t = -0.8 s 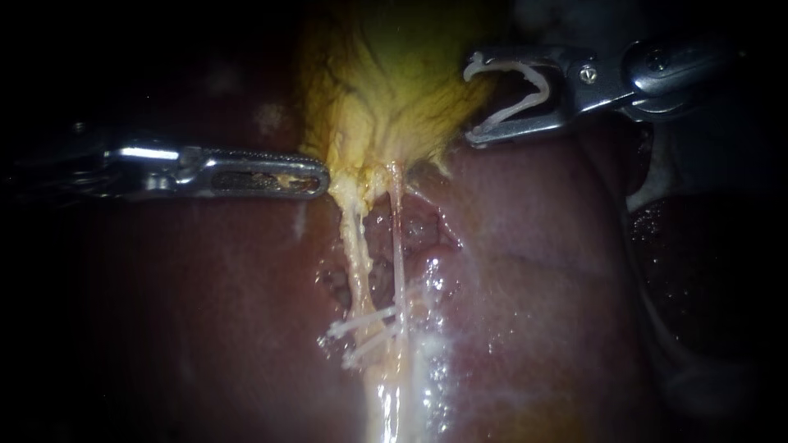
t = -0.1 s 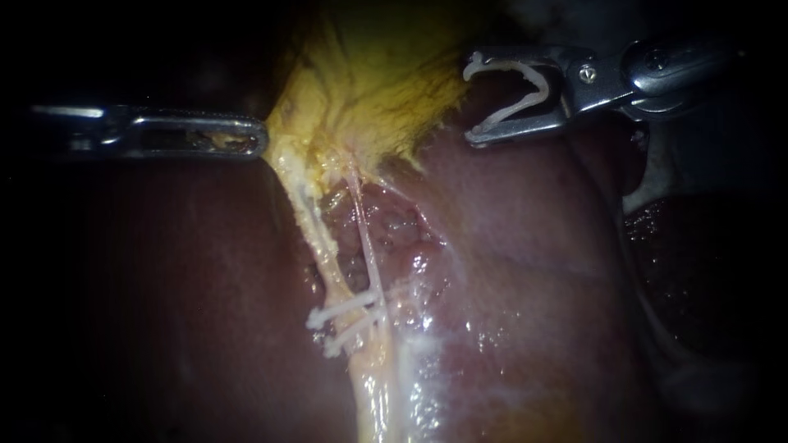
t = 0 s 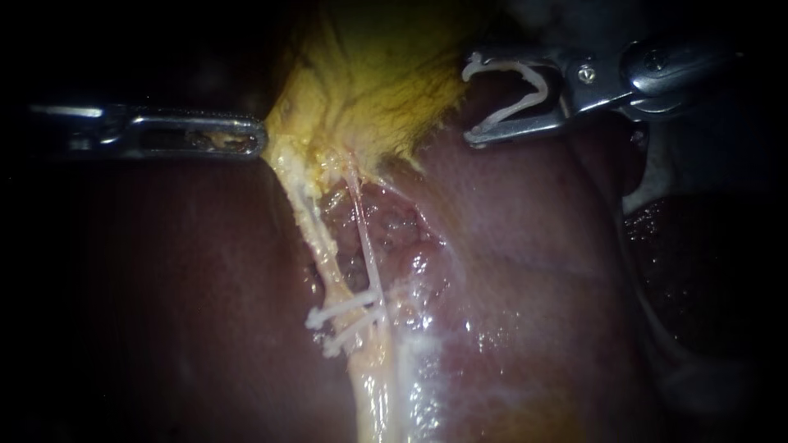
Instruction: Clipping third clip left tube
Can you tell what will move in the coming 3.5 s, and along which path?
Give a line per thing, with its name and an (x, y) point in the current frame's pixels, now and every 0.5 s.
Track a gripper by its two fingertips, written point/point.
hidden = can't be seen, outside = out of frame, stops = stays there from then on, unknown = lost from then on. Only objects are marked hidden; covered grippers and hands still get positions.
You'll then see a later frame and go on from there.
white surgical clip: (506, 95) (462, 166) (421, 229) (396, 260) (369, 279) (336, 280) (322, 269) (314, 265)
right gripper: (470, 55)/(465, 140) (422, 131)/(427, 215) (379, 199)/(392, 280) (357, 235)/(369, 306) (332, 259)/(342, 321) (302, 263)/(310, 319) (287, 254)/(294, 304) (275, 262)/(275, 285)

